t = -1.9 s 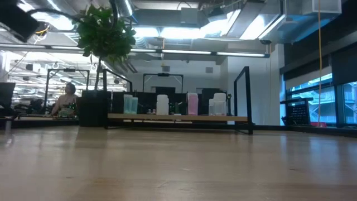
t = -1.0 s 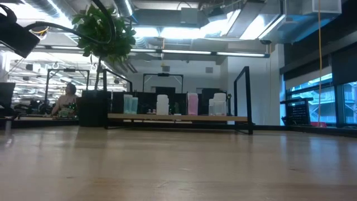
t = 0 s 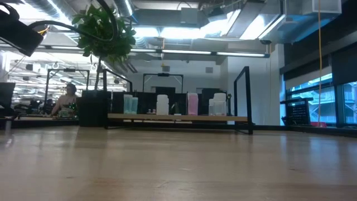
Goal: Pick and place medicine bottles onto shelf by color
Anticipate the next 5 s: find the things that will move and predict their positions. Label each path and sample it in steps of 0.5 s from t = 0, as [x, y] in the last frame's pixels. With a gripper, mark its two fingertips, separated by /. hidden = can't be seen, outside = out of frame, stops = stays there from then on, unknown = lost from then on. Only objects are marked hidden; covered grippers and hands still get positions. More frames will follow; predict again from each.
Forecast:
translucent teal bottle: hidden hidden [55, 50] [108, 65] [123, 84] [121, 87] [123, 94] [123, 97] [122, 100] stops
robot's left gripper: outside outside [60, 47]/[59, 44] [111, 62]/[112, 61] [126, 80]/[127, 80] [124, 83]/[125, 83] [126, 89]/[127, 90] [127, 92]/[128, 92] [124, 98]/[125, 98] stops
robot's right gripper: outside outside outside outside outside outside/[216, 1] [208, 0]/[215, 4] outside/[213, 4] outside/[213, 3] stops

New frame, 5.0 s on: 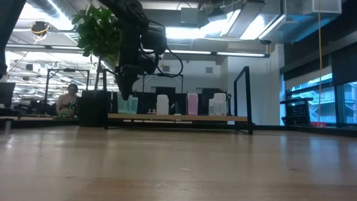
robot's left gripper: [124, 99]/[125, 100] [124, 99]/[126, 100] [124, 98]/[126, 100] [123, 97]/[127, 100] [124, 97]/[127, 100] [125, 97]/[128, 100] [126, 92]/[129, 95] [137, 79]/[139, 82] [135, 66]/[136, 70] [116, 42]/[119, 42] [104, 43]/[108, 43]
robot's right gripper: outside/[212, 2] outside/[212, 2] outside/[212, 2] outside/[212, 2] outside/[212, 2] outside/[212, 2] outside/[212, 2] outside/[212, 2] outside/[212, 2] outside/[212, 2] outside

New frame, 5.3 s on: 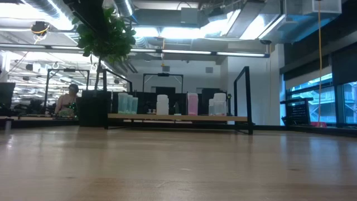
robot's left gripper: [105, 39]/[108, 39] [109, 28]/[115, 27] [126, 3]/outside outside stops

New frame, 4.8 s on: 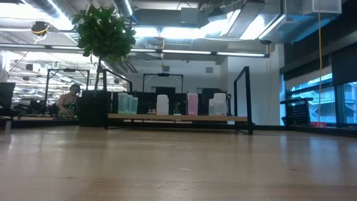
white plastic bottle: hidden hidden hidden hidden [254, 83] [234, 104] [226, 112] [223, 117] [227, 120] [238, 129] [247, 133]
robot's right gripper: outside outside outside outside [266, 78]/[259, 84] [241, 101]/[233, 105] [237, 113]/[228, 115] [234, 114]/[225, 115] [235, 114]/[226, 115] [235, 113]/[223, 115] [237, 73]/[224, 81]

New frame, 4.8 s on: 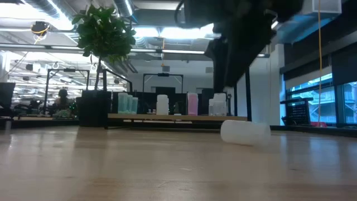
white plastic bottle: [245, 133] [249, 134] [253, 133] stops
robot's left gripper: outside outside outside outside [168, 38]/[156, 27] [219, 94]/[211, 96] [236, 109]/[228, 116] [237, 121]/[228, 129] [244, 127]/[236, 136] [243, 127]/[238, 135] [241, 129]/[237, 136]
robot's right gripper: [230, 89]/[219, 95] [249, 34]/[236, 43] outside/[267, 5] outside/[270, 3] outside/[282, 1] outside outside outside outside stops

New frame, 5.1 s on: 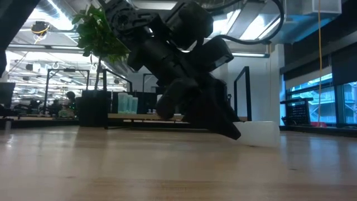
white plastic bottle: [254, 134] [257, 135] [243, 128] [184, 90] [148, 60] [110, 63] [94, 82] [77, 101] [64, 116] [61, 115] [50, 112]
robot's left gripper: [242, 129]/[237, 135] [242, 131]/[238, 136] [230, 125]/[230, 129] [169, 87]/[167, 87] [148, 54]/[146, 54] [99, 56]/[95, 52] [68, 84]/[62, 82] [65, 105]/[58, 105] [65, 107]/[58, 107] [59, 103]/[51, 103] [48, 101]/[42, 101]

